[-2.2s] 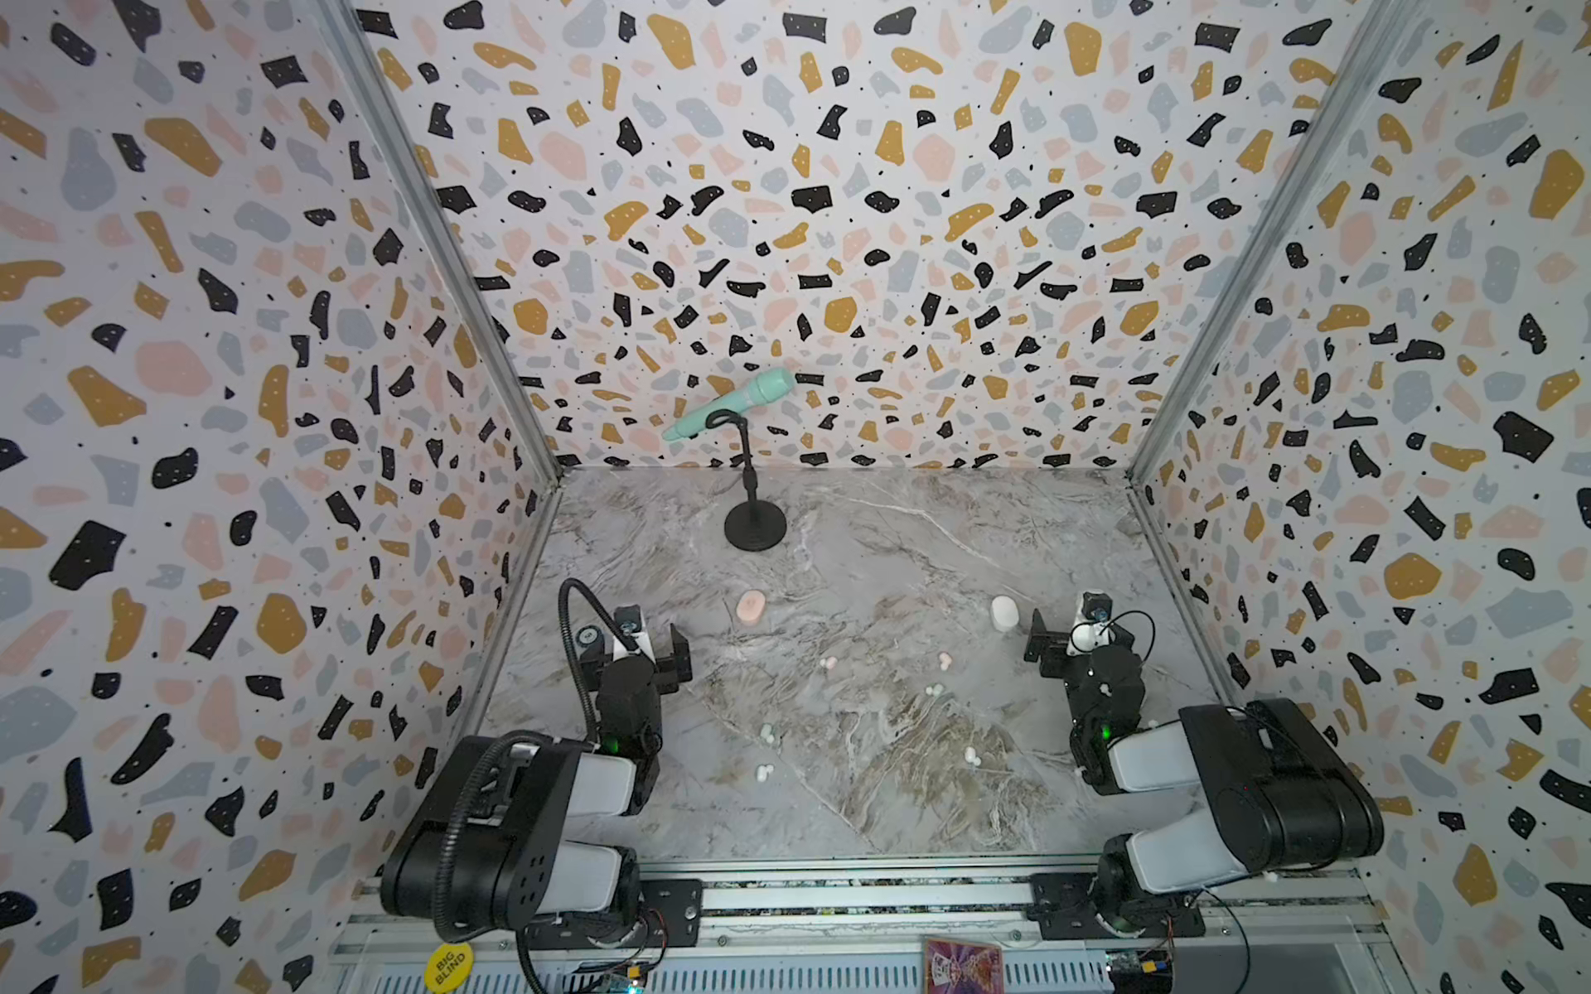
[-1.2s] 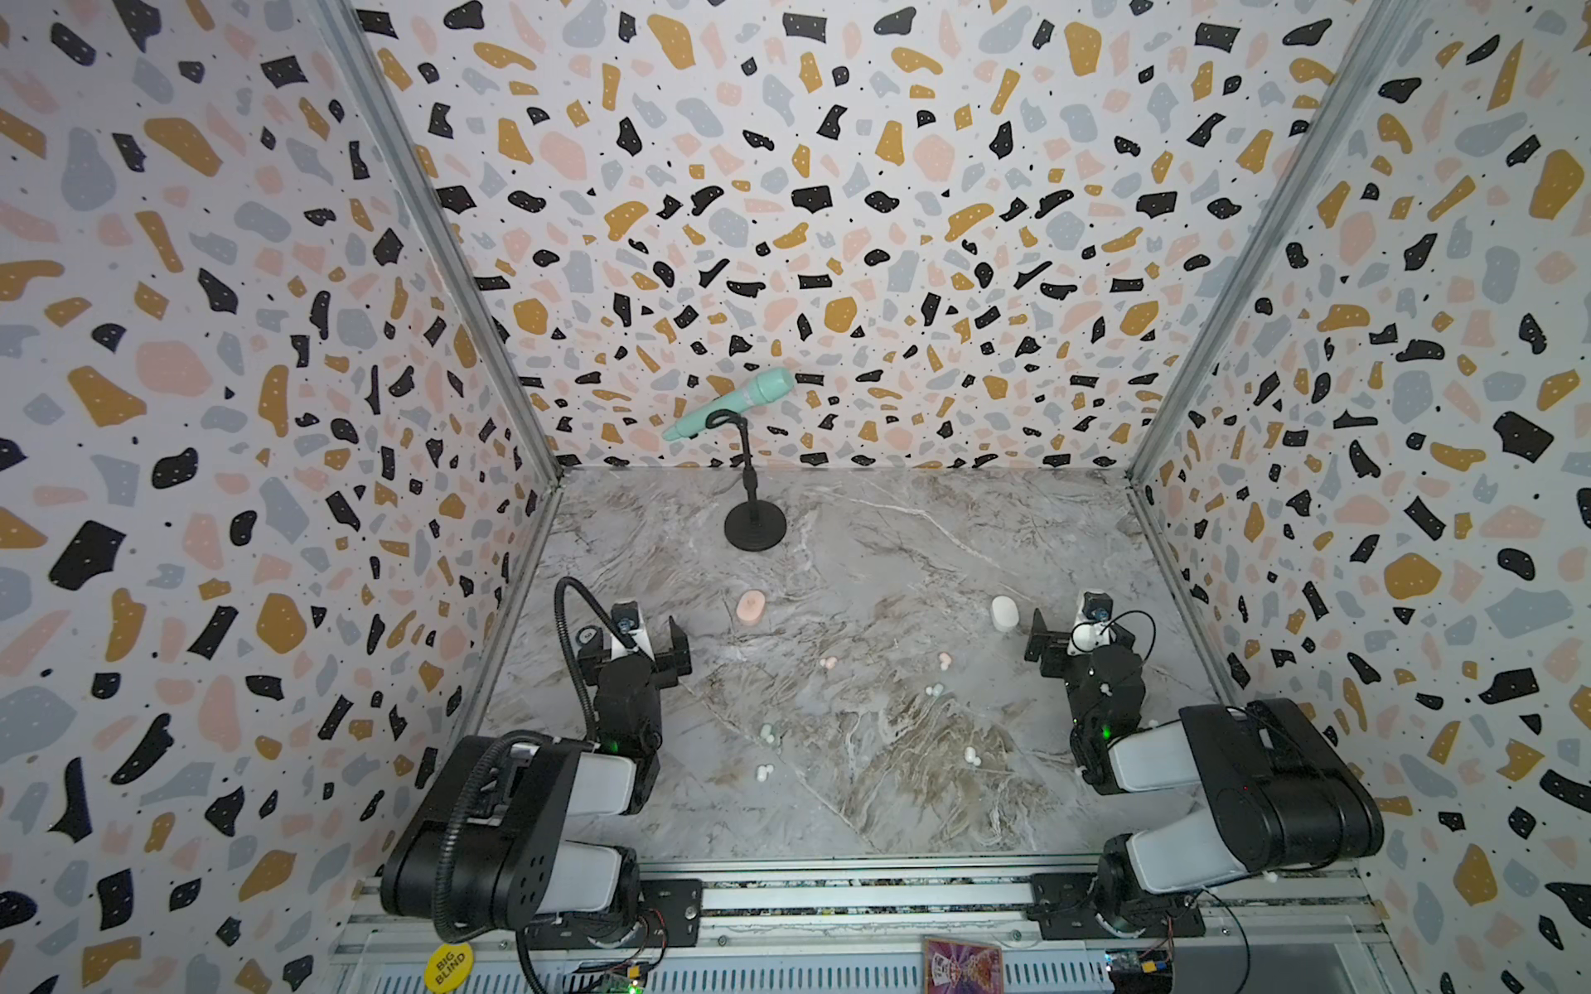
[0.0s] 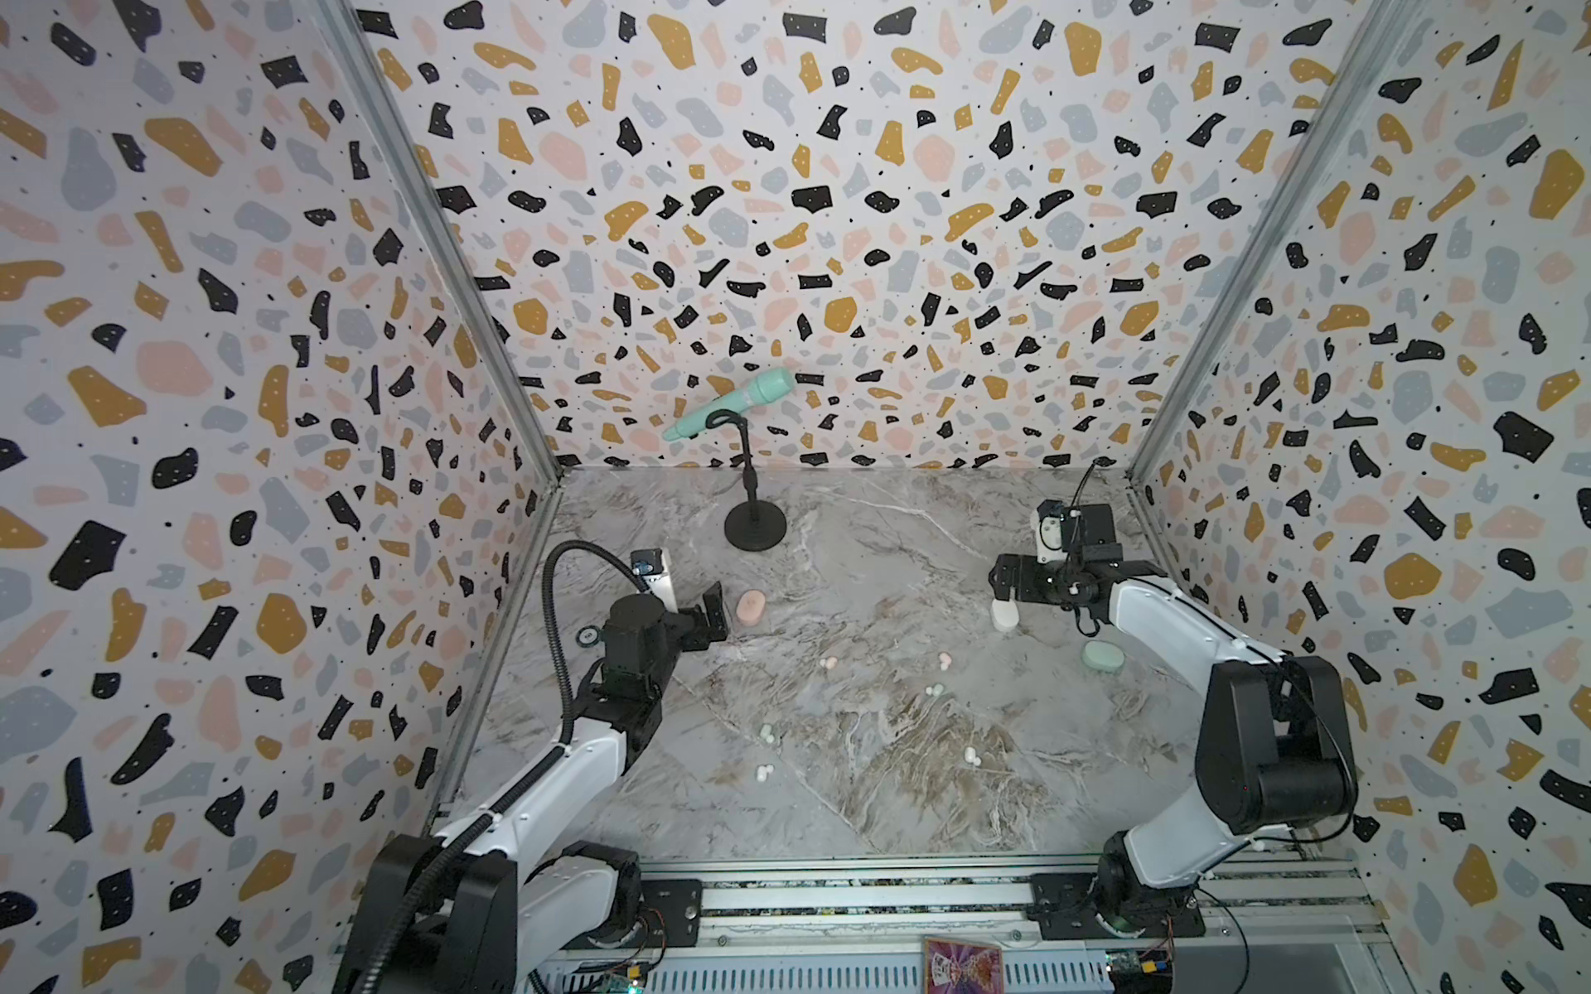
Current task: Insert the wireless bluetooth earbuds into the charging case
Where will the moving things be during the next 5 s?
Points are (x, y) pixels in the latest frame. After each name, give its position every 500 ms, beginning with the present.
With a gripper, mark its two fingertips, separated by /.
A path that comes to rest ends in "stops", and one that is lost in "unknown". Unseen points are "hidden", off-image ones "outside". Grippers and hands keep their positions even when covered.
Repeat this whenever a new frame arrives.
white charging case: (1004, 614) (1000, 615) (995, 616) (991, 614) (986, 612) (986, 610) (989, 609) (989, 609) (989, 611) (989, 607) (938, 610)
robot's left gripper: (654, 592)/(718, 588) (669, 597)/(731, 595) (670, 599)/(732, 597) (672, 600)/(734, 599) (675, 601)/(736, 600) (677, 597)/(738, 596) (680, 597)/(741, 597) (681, 597)/(741, 597) (681, 597)/(742, 597) (693, 598)/(754, 601) (806, 609)/(854, 646)
robot's right gripper: (992, 577)/(1045, 582) (974, 600)/(1023, 603) (940, 615)/(987, 609) (968, 631)/(1018, 621) (993, 628)/(1046, 618) (985, 598)/(1043, 601) (974, 595)/(1025, 606) (969, 601)/(1010, 609) (971, 607)/(1007, 614) (971, 605)/(1006, 612) (923, 604)/(959, 603)

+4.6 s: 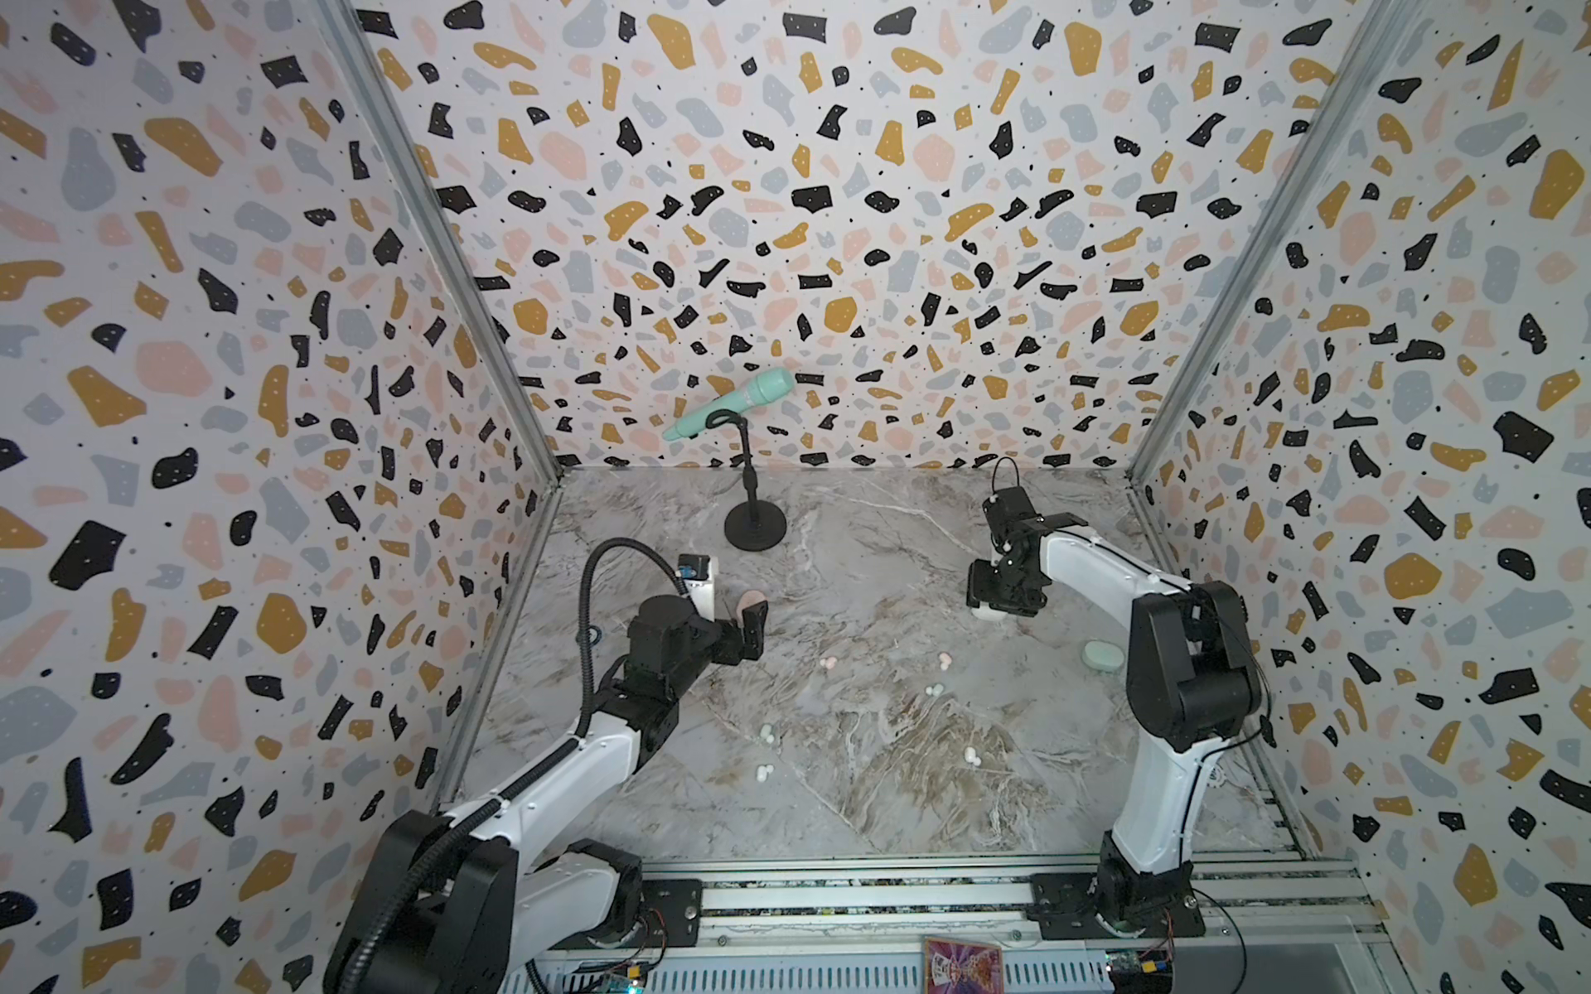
white charging case: (989, 606) (925, 611) (905, 616) (885, 621) (865, 626) (864, 626) (863, 626) (863, 628) (867, 649) (872, 662) (872, 663)
robot's left gripper: (708, 599)/(767, 608) (825, 616)/(868, 657) (855, 611)/(887, 660) (863, 605)/(887, 645) (868, 610)/(888, 645) (869, 612)/(886, 641) (870, 614)/(885, 639) (872, 614)/(886, 639) (873, 643)/(884, 669) (885, 660)/(892, 689) (883, 663)/(889, 692)
robot's right gripper: (970, 603)/(1005, 608) (905, 608)/(941, 606) (863, 622)/(898, 616) (853, 620)/(888, 614) (848, 623)/(882, 618) (844, 624)/(878, 619) (844, 624)/(878, 620) (840, 619)/(892, 614) (900, 617)/(943, 593) (881, 674)/(902, 618) (873, 676)/(893, 625)

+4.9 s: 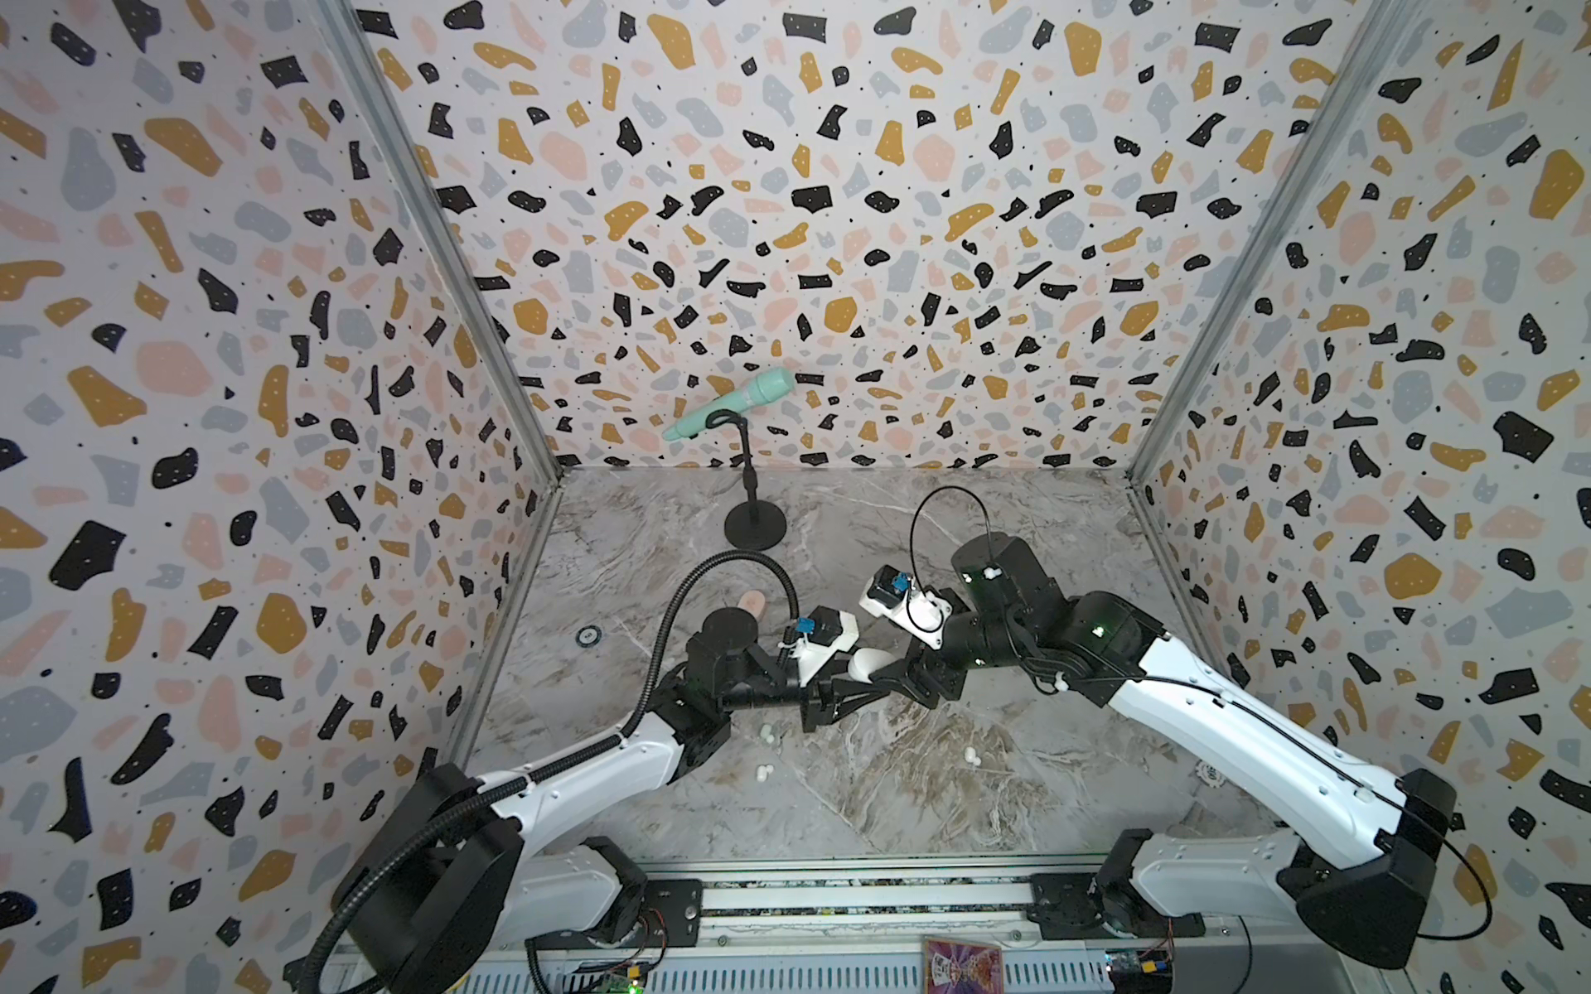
white charging case: (873, 663) (870, 662) (868, 661) (868, 658) (861, 654) (830, 628) (819, 623) (821, 631) (825, 641) stops
robot's left gripper: (883, 662)/(889, 691) (881, 664)/(888, 693) (877, 660)/(886, 688) (879, 665)/(887, 694) (870, 660)/(880, 687) (833, 628)/(847, 651) (830, 626)/(844, 649) (834, 644)/(847, 667) stops
robot's right gripper: (873, 676)/(892, 625) (871, 679)/(890, 629) (872, 672)/(894, 623) (881, 635)/(910, 590) (885, 630)/(929, 579) (934, 657)/(988, 644) (949, 711)/(980, 715) (954, 739)/(977, 741) (958, 749)/(977, 750) (964, 753)/(974, 754) (948, 719)/(957, 719)

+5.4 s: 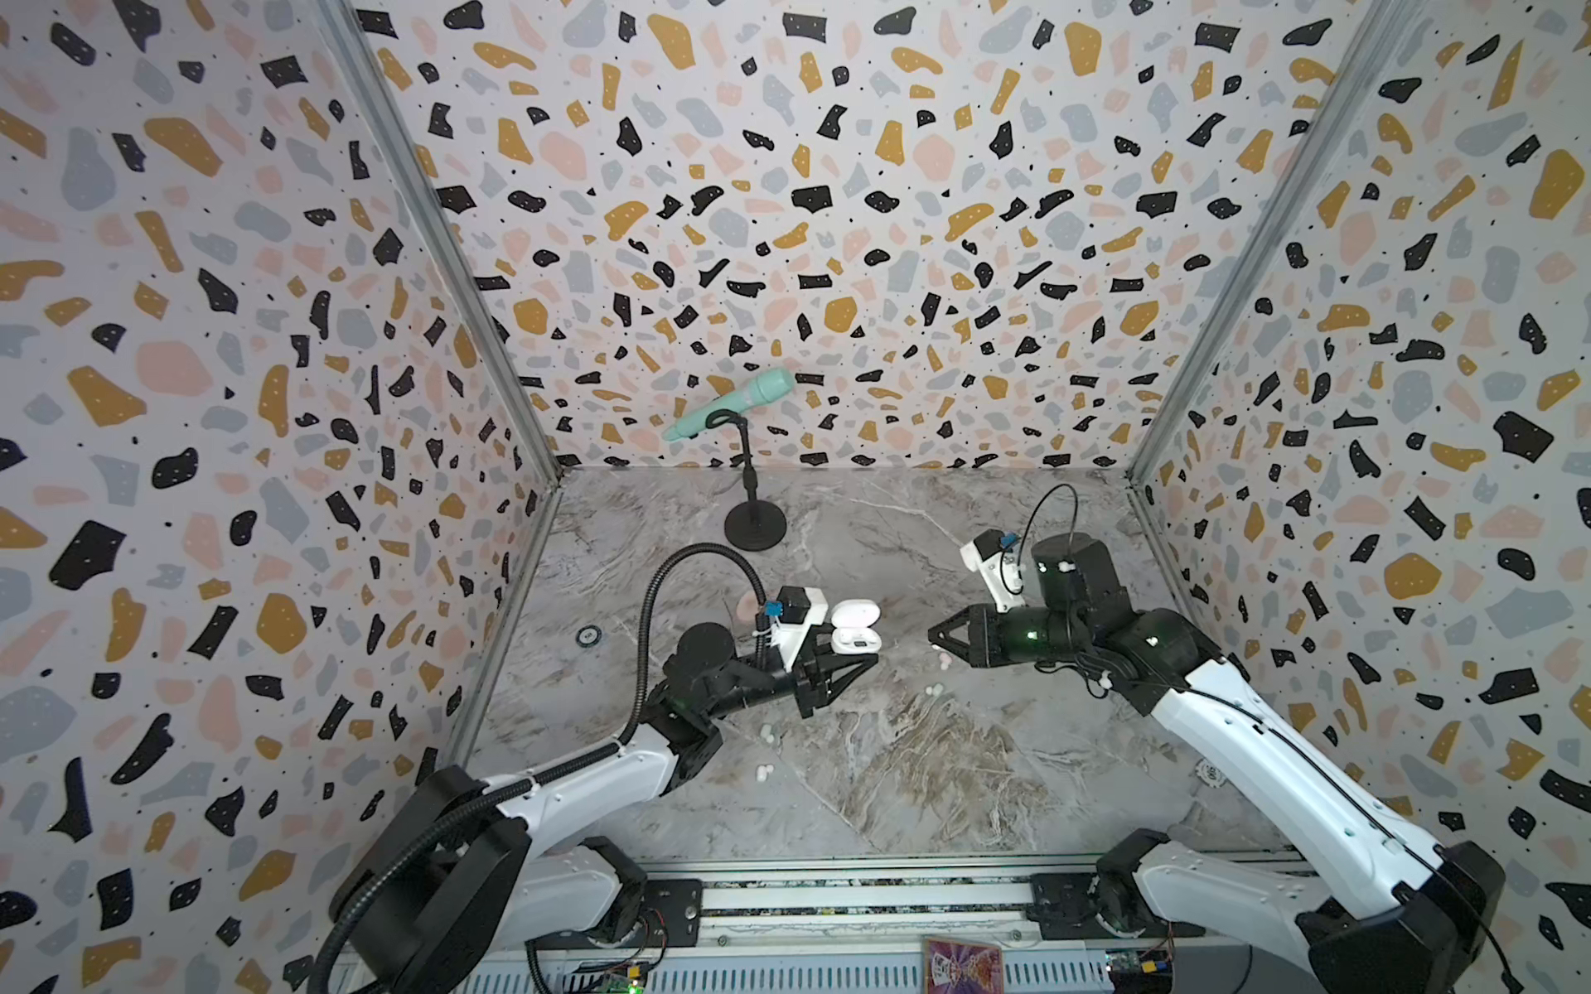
white charging case: (855, 626) (876, 630) (895, 634) (895, 634) (892, 632) (861, 626) (803, 601) (742, 564) (722, 554) stops
white earbud: (932, 639) (917, 640) (902, 641) (900, 642) (892, 644) (861, 638) (807, 613) (750, 574) (730, 564) stops
robot's left gripper: (865, 634)/(877, 659) (903, 635)/(910, 663) (908, 639)/(914, 670) (908, 640)/(914, 671) (906, 638)/(912, 668) (887, 642)/(896, 670) (802, 595)/(820, 615) (748, 568)/(770, 581) (727, 559)/(750, 570) stops
robot's right gripper: (929, 636)/(935, 635) (914, 641)/(916, 638) (901, 640)/(904, 638) (900, 640)/(904, 636) (899, 637)/(912, 629) (892, 640)/(910, 627) (883, 721)/(910, 705) (789, 800)/(824, 767) (752, 785)/(789, 752) (765, 772)/(805, 744) (794, 756)/(835, 734)

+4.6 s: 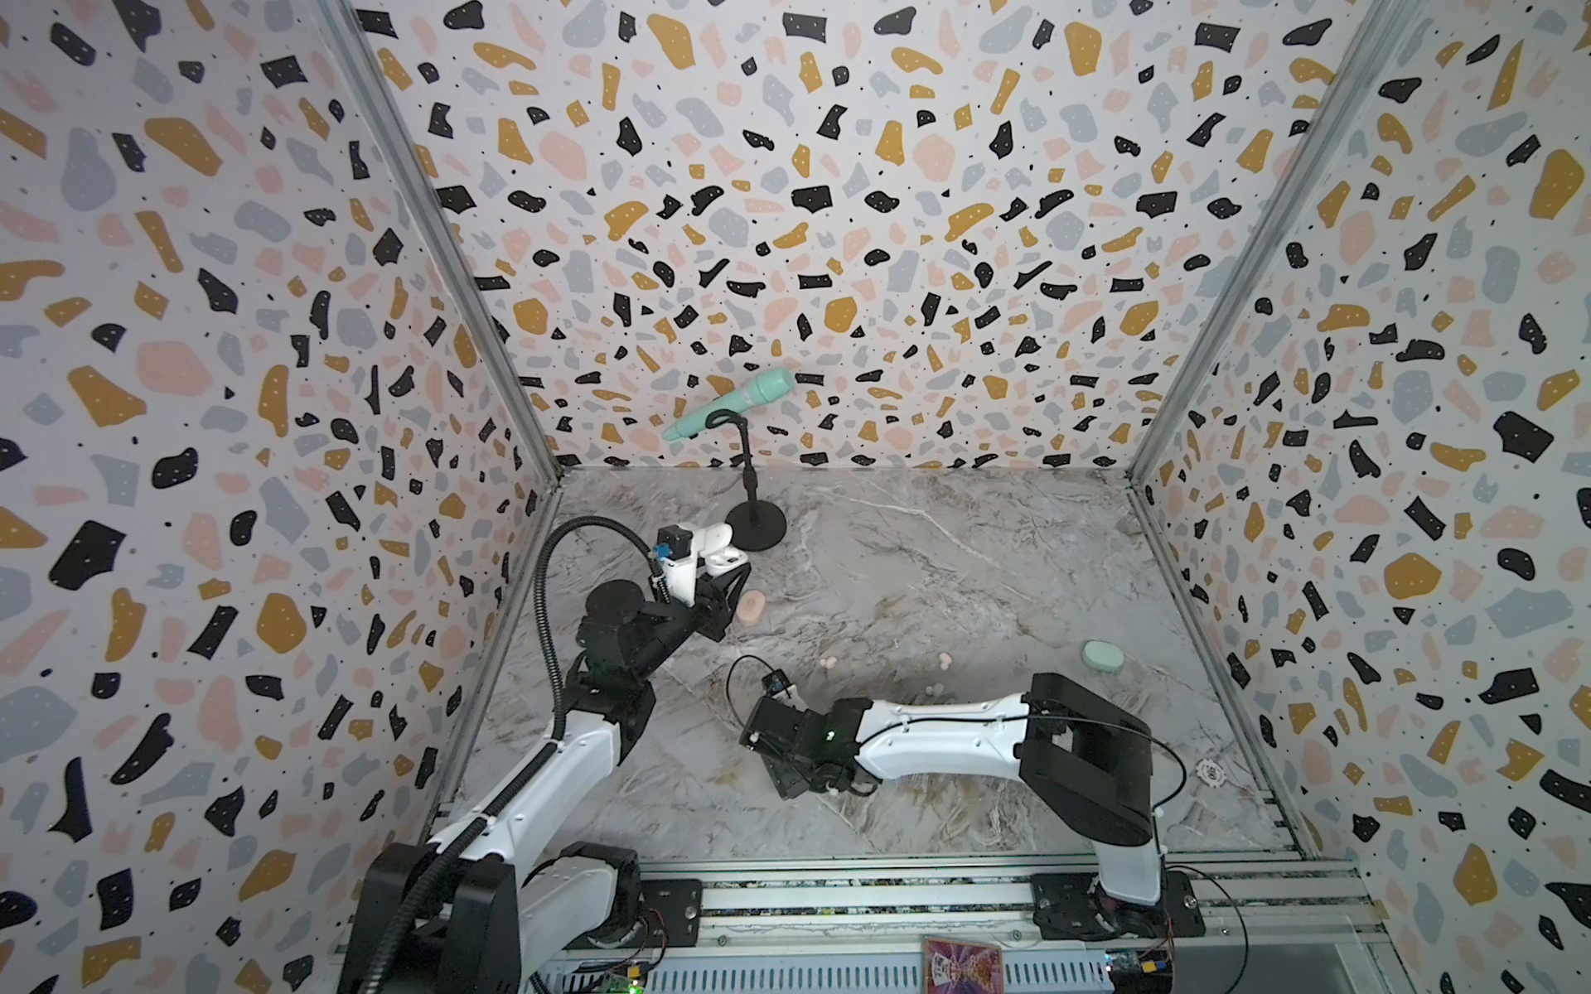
robot's right gripper: (782, 762)/(823, 738) (789, 756)/(830, 733) (793, 746)/(833, 722) (824, 708)/(865, 688) (813, 705)/(854, 689) (787, 722)/(824, 718) (772, 710)/(808, 707) (775, 702)/(809, 697) (782, 699)/(801, 695) stops

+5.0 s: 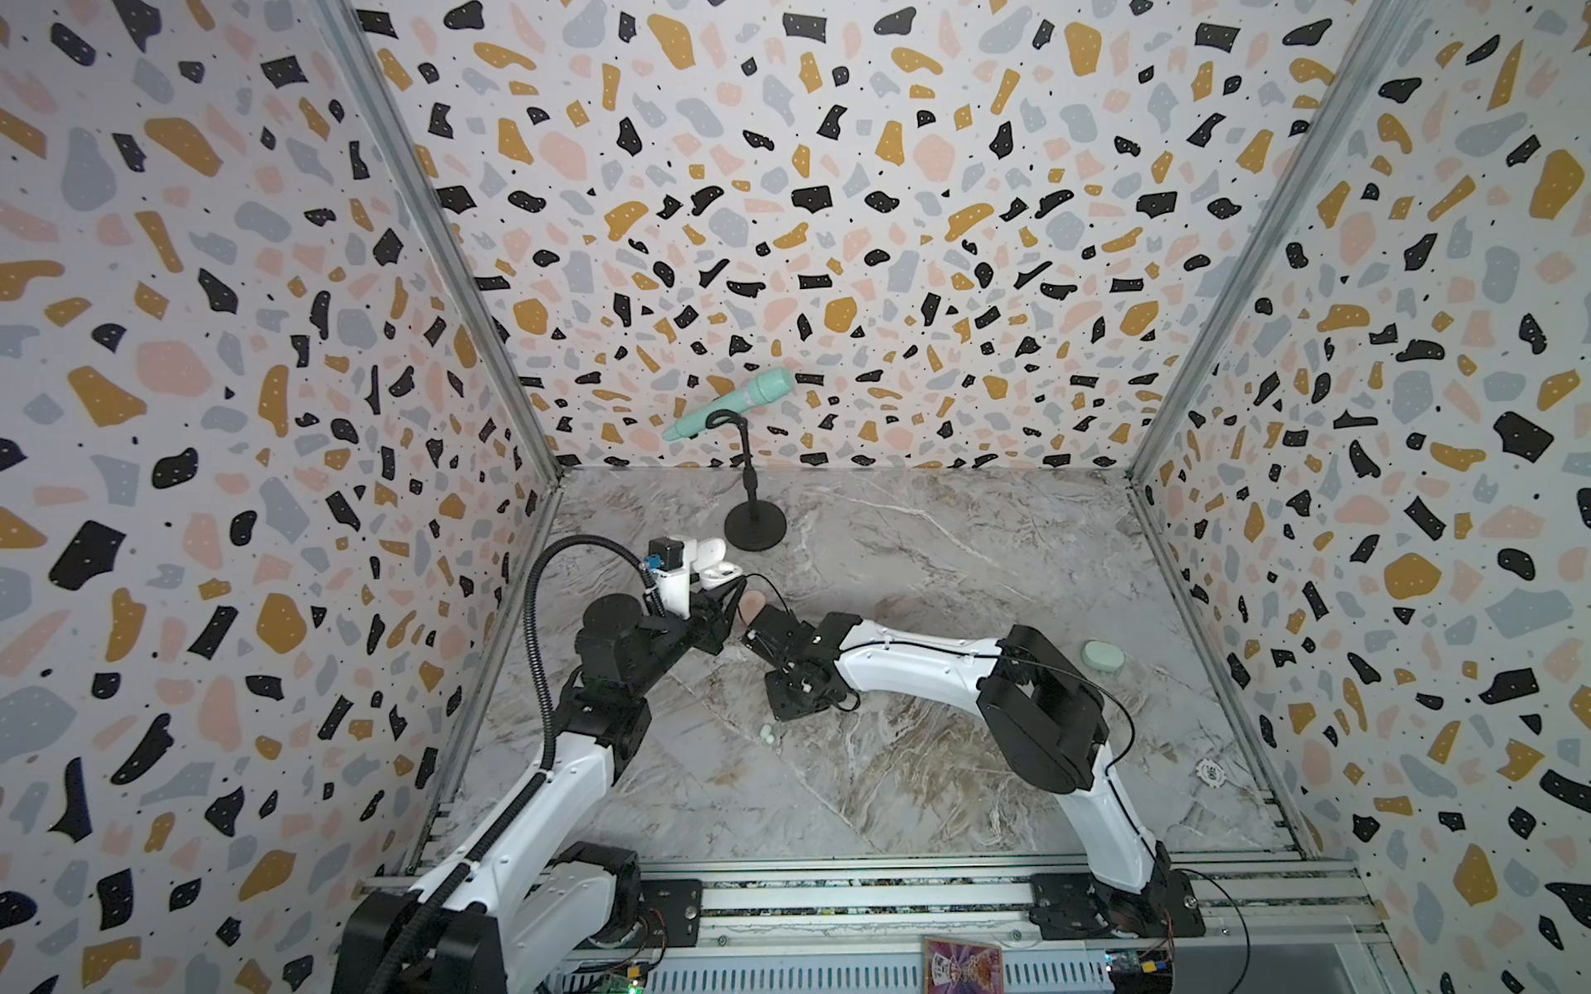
white charging case: (711, 562) (741, 574) (798, 601) (839, 612) (865, 616) (870, 621) (868, 619) (874, 621) (875, 629) stops
white earbud: (718, 572) (748, 584) (803, 611) hidden hidden hidden hidden (880, 634) (880, 636) hidden hidden
robot's left gripper: (721, 572)/(744, 580) (750, 586)/(771, 597) (809, 609)/(827, 627) (862, 629)/(876, 655) (876, 620)/(889, 648) stops
robot's right gripper: (791, 703)/(800, 700) (826, 688)/(835, 687) (862, 637)/(870, 636) (852, 622)/(858, 620) (853, 626)/(859, 624) (853, 626)/(859, 624) (864, 631)/(880, 627) (898, 567)/(920, 566) (865, 588)/(890, 587) (869, 628)/(899, 625) (844, 643)/(885, 637)

